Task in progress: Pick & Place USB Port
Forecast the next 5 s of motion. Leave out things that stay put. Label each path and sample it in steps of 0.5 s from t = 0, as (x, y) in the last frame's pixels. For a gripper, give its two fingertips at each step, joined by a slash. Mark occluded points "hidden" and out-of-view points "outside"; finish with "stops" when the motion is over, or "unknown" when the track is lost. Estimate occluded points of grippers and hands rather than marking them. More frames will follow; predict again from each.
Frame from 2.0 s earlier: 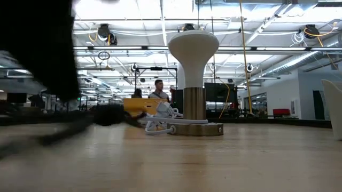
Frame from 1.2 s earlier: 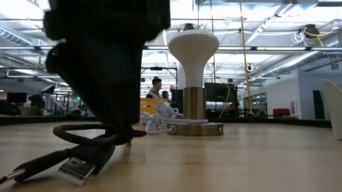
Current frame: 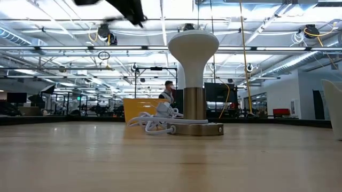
black USB cable: (121, 19) (137, 53) (147, 84) (146, 103) (146, 107) stops
robot's left gripper: (139, 23)/(142, 22) (150, 61)/(151, 60) (155, 84)/(156, 83) (150, 99)/(152, 98) (136, 99)/(144, 99) (140, 31)/(147, 22) outside outside outside outside outside
robot's right gripper: outside outside outside outside outside outside/(249, 8) outside outside outside outside outside

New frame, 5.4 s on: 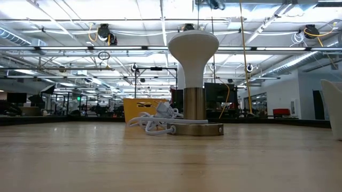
teal coiled cable: (215, 3) (160, 34) (149, 51) (165, 65) (160, 78) (157, 89) (159, 91) hidden hidden hidden hidden
robot's right gripper: outside (170, 35)/(170, 35) (153, 47)/(153, 47) (168, 61)/(168, 61) (156, 82)/(156, 82) (160, 85)/(160, 85) (163, 88)/(163, 88) (160, 83)/(162, 88) (147, 58)/(150, 70) outside outside

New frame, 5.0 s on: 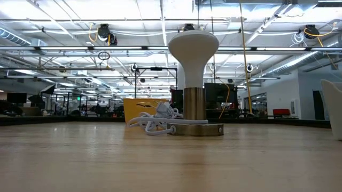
robot's left gripper: outside outside outside outside outside (35, 29)/(37, 28) outside outside outside outside outside

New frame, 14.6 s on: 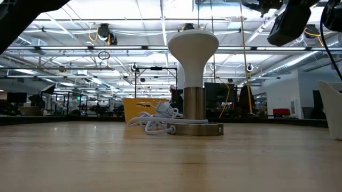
robot's right gripper: outside outside outside outside outside outside outside outside (295, 62)/(295, 62) (304, 93)/(304, 93) outside

